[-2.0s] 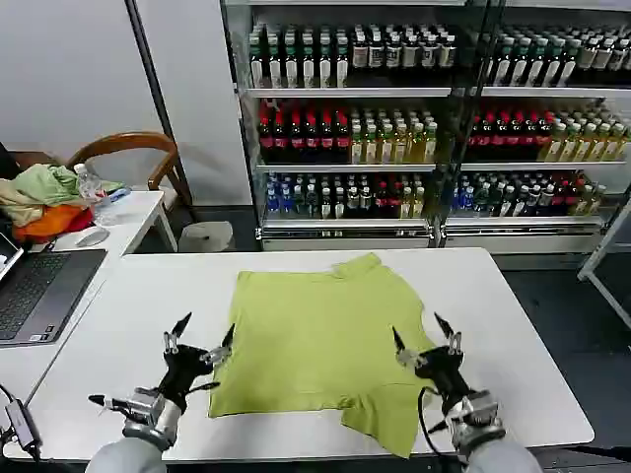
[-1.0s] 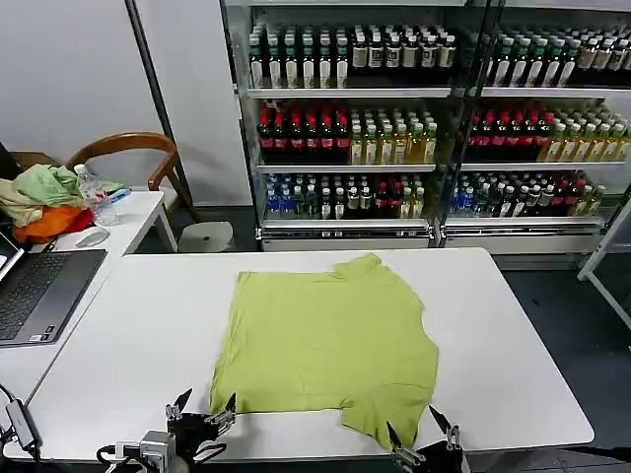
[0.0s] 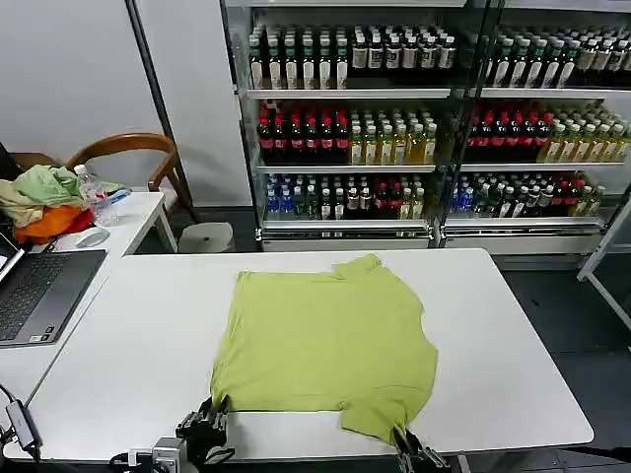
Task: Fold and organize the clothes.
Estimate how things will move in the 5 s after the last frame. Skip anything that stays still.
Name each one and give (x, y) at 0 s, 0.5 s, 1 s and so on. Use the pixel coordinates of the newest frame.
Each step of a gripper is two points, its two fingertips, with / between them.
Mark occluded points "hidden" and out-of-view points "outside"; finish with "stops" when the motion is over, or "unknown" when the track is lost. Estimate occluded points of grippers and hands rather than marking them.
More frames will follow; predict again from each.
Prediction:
lime green T-shirt: (329, 343) (330, 339) (330, 330) (330, 316) (330, 315) (330, 314) (330, 314) (331, 313) (331, 313) (331, 319) (329, 333)
robot's left gripper: (220, 399)/(222, 399) (224, 376)/(225, 377) (237, 348)/(239, 348) (243, 330)/(244, 330) (241, 326)/(242, 326) (243, 323)/(245, 323) (223, 316)/(252, 320) (219, 324)/(250, 328) (235, 336)/(237, 337) (237, 339)/(239, 339) (229, 347)/(230, 348)
robot's right gripper: (400, 438)/(400, 438) (399, 400)/(399, 400) (399, 348)/(399, 348) (406, 335)/(406, 335) (404, 333)/(404, 333) (405, 335)/(405, 335) (398, 338)/(428, 333) (398, 355)/(429, 350) (413, 365)/(413, 365) (416, 367)/(416, 367) (421, 379)/(421, 379)

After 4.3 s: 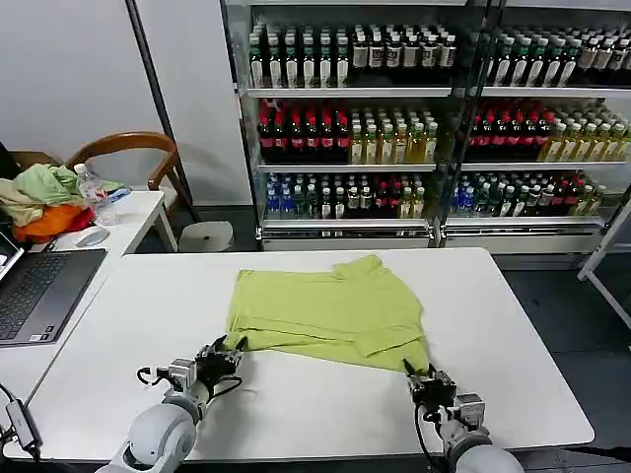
lime green T-shirt: (331, 313) (330, 327) (329, 342) (327, 356) (328, 359) (328, 360) (328, 360) (328, 359) stops
robot's left gripper: (236, 338)/(238, 338) (232, 340)/(234, 340) (223, 365)/(224, 365) (206, 381)/(230, 385) (197, 376)/(232, 382) (197, 343)/(231, 349) (215, 316)/(245, 322) (212, 301)/(240, 305) (209, 301)/(236, 305) (225, 305)/(227, 305) (230, 307)/(231, 307)
robot's right gripper: (415, 366)/(415, 366) (420, 371)/(420, 371) (424, 393)/(424, 393) (407, 416)/(442, 407) (416, 414)/(453, 403) (419, 349)/(454, 341) (389, 299)/(420, 295) (363, 280)/(391, 277) (355, 289)/(381, 286) (362, 289)/(362, 289) (362, 289)/(362, 289)

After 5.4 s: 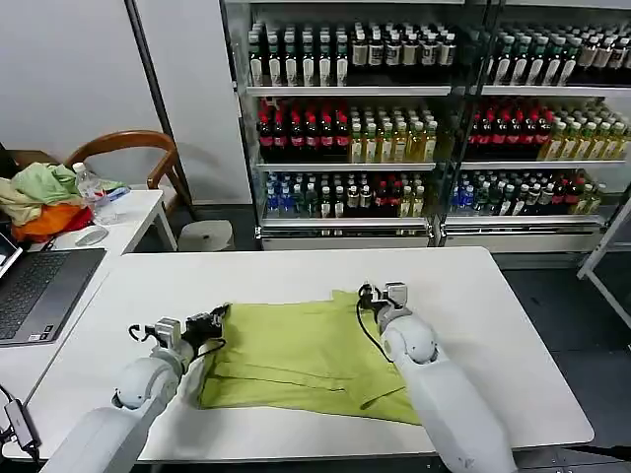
lime green T-shirt: (322, 359) (320, 366) (317, 372) (320, 376) (321, 378) (320, 378) (320, 378) (320, 378) (304, 378) (237, 377) (250, 377)
robot's left gripper: (226, 305)/(227, 305) (226, 310)/(227, 310) (225, 324)/(227, 324) (225, 339)/(226, 339) (208, 350)/(240, 357) (201, 347)/(235, 348) (213, 364)/(215, 364) (225, 370)/(227, 369) (204, 365)/(206, 365) (125, 350)/(128, 350) (190, 332)/(192, 332)
robot's right gripper: (367, 286)/(367, 286) (376, 301)/(376, 301) (380, 323)/(380, 323) (387, 330)/(387, 330) (372, 349)/(403, 340) (382, 352)/(414, 343) (391, 364)/(426, 355) (394, 368)/(428, 359) (399, 366)/(434, 357) (400, 359)/(435, 350) (410, 333)/(448, 324)

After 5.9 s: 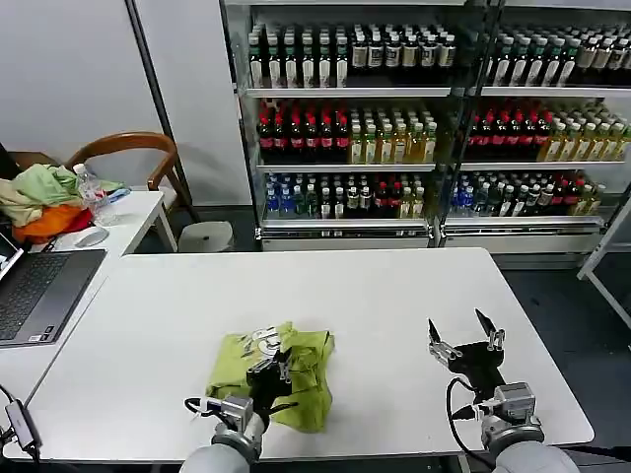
lime green T-shirt: (274, 377) (274, 378) (274, 378) (274, 378) (275, 378) (281, 377) (220, 367) (147, 361) (158, 359) (225, 358) (266, 352)
robot's left gripper: (278, 341)/(304, 348) (287, 330)/(321, 338) (229, 321)/(263, 325) (215, 346)/(247, 346) (230, 356)/(231, 355) (236, 346)/(237, 346) (192, 329)/(193, 329) (83, 312)/(85, 312) (204, 332)/(206, 332) (275, 323)/(277, 323) (288, 308)/(321, 307)
robot's right gripper: (432, 320)/(472, 313) (430, 318)/(469, 310) (427, 317)/(466, 309) (430, 317)/(469, 309) (431, 315)/(470, 308) (433, 313)/(472, 305) (429, 310)/(467, 302) (418, 308)/(456, 299) (418, 311)/(456, 302) (423, 307)/(462, 299) (427, 301)/(465, 292)

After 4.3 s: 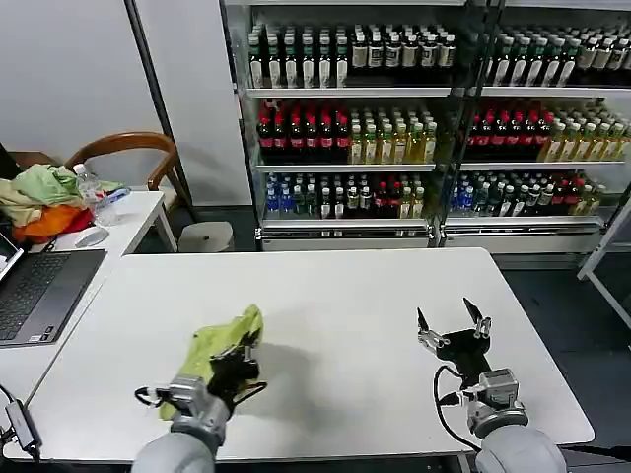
lime green T-shirt: (207, 364) (252, 350) (287, 356) (287, 356) (287, 356) (287, 356) (289, 354) (298, 349) (313, 343) (325, 339) (326, 339)
robot's left gripper: (255, 328)/(257, 328) (280, 314)/(307, 314) (296, 300)/(330, 300) (213, 289)/(249, 291) (179, 295)/(216, 297) (166, 303)/(204, 304) stops
robot's right gripper: (422, 309)/(460, 301) (427, 302)/(466, 293) (420, 300)/(458, 291) (378, 322)/(411, 314) (336, 337)/(365, 332) (322, 323)/(350, 320) (335, 325)/(335, 325) (340, 321)/(340, 321) (354, 308)/(354, 308) (362, 304)/(362, 304) (351, 309)/(376, 301)

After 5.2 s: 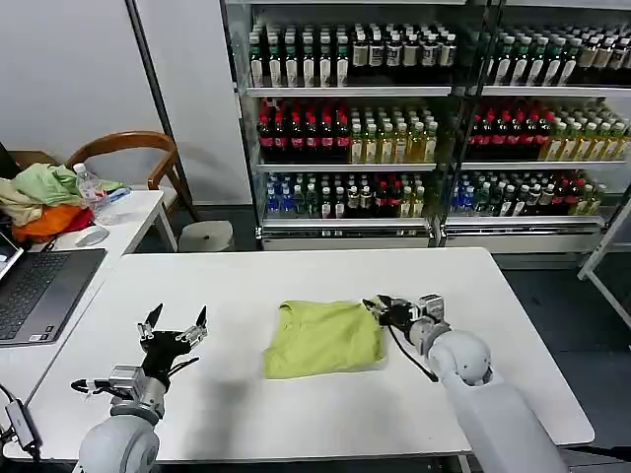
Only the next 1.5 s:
robot's left gripper: (166, 303)/(203, 305) (168, 303)/(205, 304) (171, 289)/(209, 292) (173, 275)/(210, 281)
robot's right gripper: (357, 305)/(383, 297) (385, 292)/(412, 284) (413, 270)/(444, 261) (428, 265)/(460, 257)

